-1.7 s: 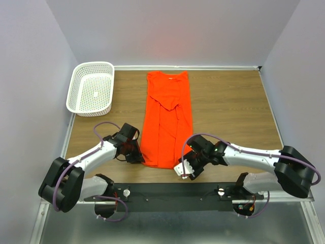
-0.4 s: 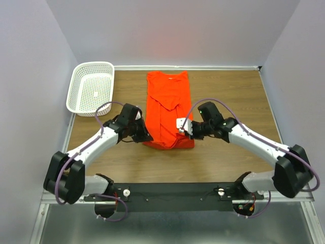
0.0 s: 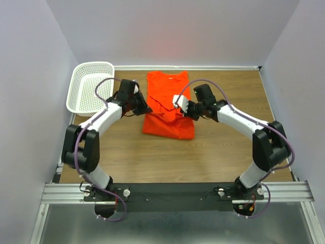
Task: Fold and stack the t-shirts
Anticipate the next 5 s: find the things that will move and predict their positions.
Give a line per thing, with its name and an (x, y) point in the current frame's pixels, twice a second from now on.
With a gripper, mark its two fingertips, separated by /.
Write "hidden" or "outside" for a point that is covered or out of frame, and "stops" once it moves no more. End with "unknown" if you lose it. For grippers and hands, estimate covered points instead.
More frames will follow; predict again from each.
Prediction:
orange t-shirt: (169, 106) (168, 103) (168, 101) (168, 101) (168, 101) (168, 101) (168, 101) (168, 101) (168, 102) (178, 127) (178, 116)
robot's left gripper: (152, 111)/(152, 111) (152, 98)/(152, 98) (150, 97)/(150, 97) (149, 94)/(151, 93) (135, 92)/(142, 87) (141, 129)/(148, 125) (143, 122)/(147, 120) (144, 121)/(145, 121) (147, 125)/(147, 125) (158, 148)/(158, 148) (157, 120)/(157, 120)
robot's right gripper: (184, 115)/(184, 115) (185, 98)/(185, 98) (183, 95)/(183, 95) (183, 94)/(184, 94) (184, 93)/(191, 85) (191, 132)/(189, 121) (191, 135)/(188, 123) (189, 130)/(188, 123) (190, 128)/(190, 128) (197, 153)/(197, 153) (199, 122)/(199, 122)

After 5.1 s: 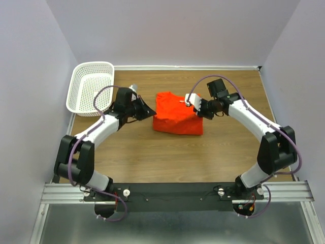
orange t-shirt: (178, 115) (176, 98) (176, 95) (181, 122) (185, 127) (186, 122) (186, 107) (185, 103) (187, 103) (187, 102) (190, 103)
robot's left gripper: (156, 113)/(156, 113) (155, 87)/(155, 87) (154, 104)/(154, 104) (161, 146)/(161, 146) (163, 157)/(163, 157) (166, 97)/(166, 97) (168, 85)/(168, 85) (168, 85)/(168, 85) (156, 75)/(162, 72) (176, 83)/(176, 83) (178, 91)/(178, 91)
robot's right gripper: (199, 116)/(199, 116) (197, 88)/(197, 88) (199, 109)/(199, 109) (204, 148)/(204, 148) (210, 163)/(210, 163) (203, 102)/(203, 102) (209, 93)/(209, 93) (209, 93)/(209, 93) (212, 94)/(222, 89) (197, 99)/(198, 98) (197, 105)/(198, 106)

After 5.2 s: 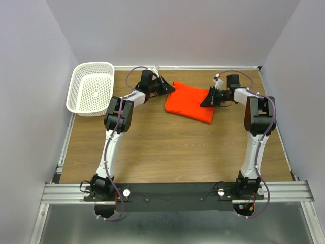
orange t-shirt: (191, 103) (196, 103) (196, 103) (196, 103) (196, 103) (197, 103) (198, 106) (200, 109) (205, 109) (215, 107) (226, 105)
robot's left gripper: (174, 89)/(174, 89) (171, 87)/(171, 87) (150, 60)/(154, 60) (134, 79)/(143, 81) (167, 103)/(172, 104) (181, 105)/(185, 106) (184, 96)/(188, 96) (193, 91)/(195, 90) (191, 91)/(193, 90) (187, 89)/(189, 88) (164, 62)/(168, 61)
robot's right gripper: (201, 106)/(201, 106) (204, 105)/(207, 105) (213, 100)/(225, 99) (210, 111)/(220, 114) (211, 111)/(219, 114) (210, 114)/(216, 117) (214, 120)/(214, 120) (216, 124)/(216, 124) (219, 127)/(219, 127) (221, 129)/(221, 129) (244, 112)/(244, 112)

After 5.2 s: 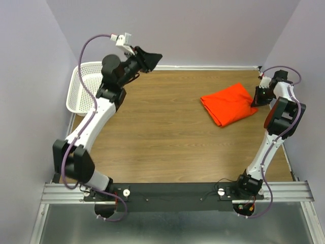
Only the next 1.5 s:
orange t-shirt: (229, 105) (242, 99) stops
robot's left gripper: (158, 56)/(161, 56) (152, 98)/(156, 99) (125, 93)/(138, 95) (113, 97)/(130, 99)
robot's right gripper: (251, 107)/(251, 107) (265, 101)/(265, 101) (258, 110)/(270, 110) (251, 116)/(268, 113)

